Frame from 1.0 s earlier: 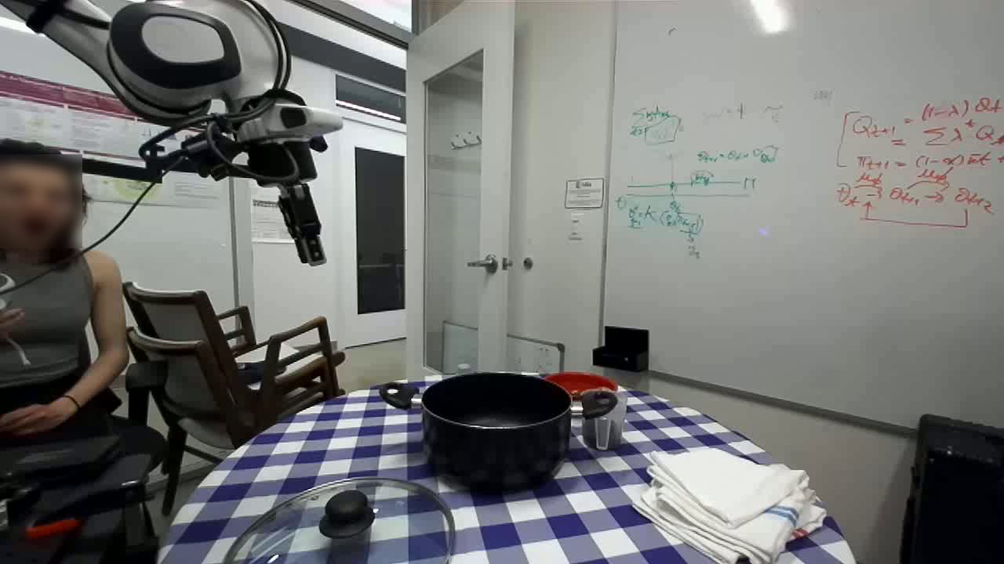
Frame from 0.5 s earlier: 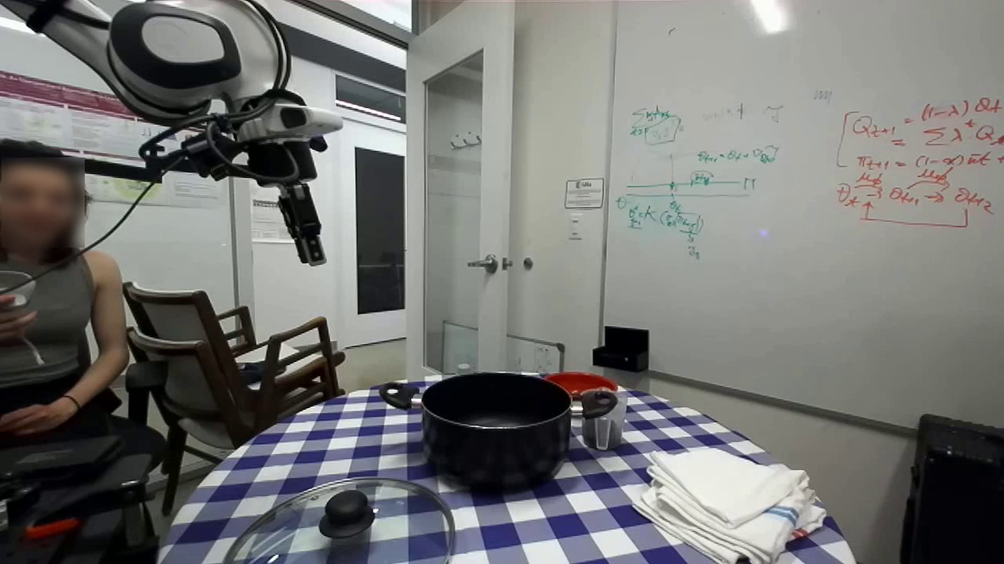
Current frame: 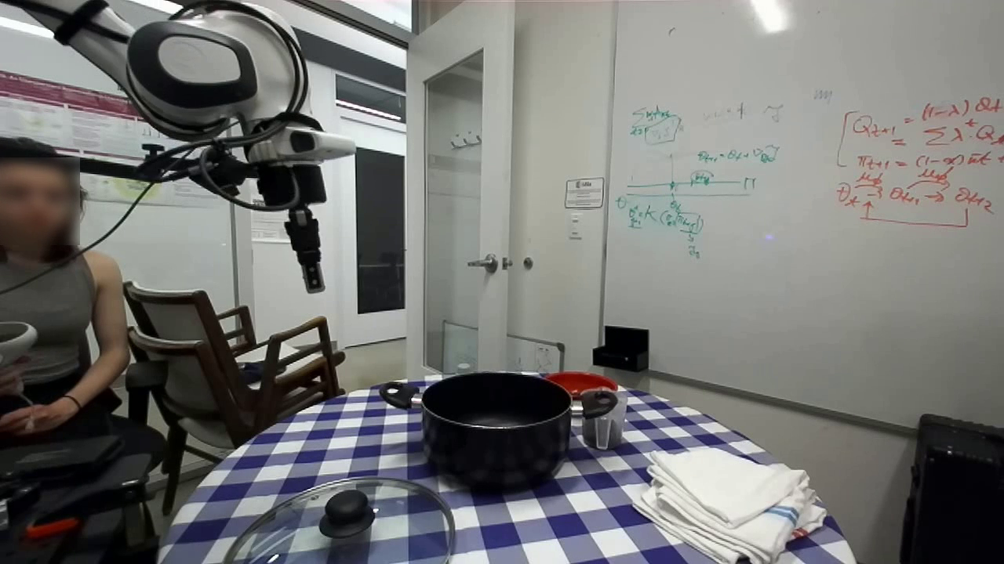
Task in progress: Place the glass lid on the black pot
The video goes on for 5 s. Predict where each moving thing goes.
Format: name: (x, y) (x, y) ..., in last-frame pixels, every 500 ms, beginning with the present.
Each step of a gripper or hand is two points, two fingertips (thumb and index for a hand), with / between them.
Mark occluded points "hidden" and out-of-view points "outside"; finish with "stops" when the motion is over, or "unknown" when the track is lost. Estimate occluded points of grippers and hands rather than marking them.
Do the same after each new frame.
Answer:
glass lid with black knob: (342, 533) (342, 533) (342, 533) (342, 533) (342, 533) (342, 533) (342, 533) (342, 533) (344, 533) (360, 467) (376, 400)
human hand on the left: (5, 348)/(27, 363) (0, 385)/(6, 401) outside outside outside outside outside outside outside outside (147, 268)/(155, 280)
gripper: (319, 290)/(316, 284) (312, 379)/(335, 356) (314, 450)/(355, 416) (318, 488)/(365, 450) (312, 502)/(358, 465) (301, 525)/(351, 485) (317, 529)/(365, 488) (326, 528)/(364, 495) (333, 524)/(359, 501) (307, 521)/(338, 498) (358, 385)/(380, 376)

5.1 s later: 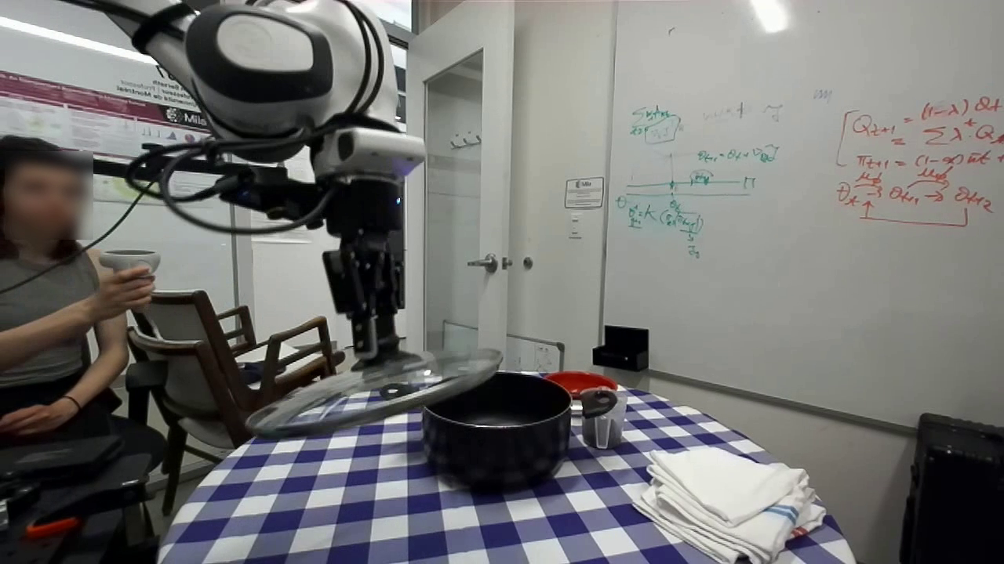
glass lid with black knob: (378, 392) (427, 372) (476, 352) (503, 353) (501, 374) (500, 382) (500, 385) (498, 390) stops
human hand on the left: (147, 268)/(155, 280) (169, 308)/(182, 316) (191, 347)/(209, 352) (190, 378)/(212, 383) (179, 386)/(201, 390) (169, 389)/(191, 392) (157, 390)/(179, 392) (150, 389)/(172, 392) stops
gripper: (371, 358)/(389, 352) (461, 258)/(454, 259) (498, 306)/(484, 304) (511, 335)/(495, 332) (508, 358)/(492, 353) (510, 365)/(495, 360) (509, 367)/(494, 361) (504, 373)/(489, 367) (502, 375)/(487, 368) (502, 375)/(486, 368) (507, 364)/(480, 353)

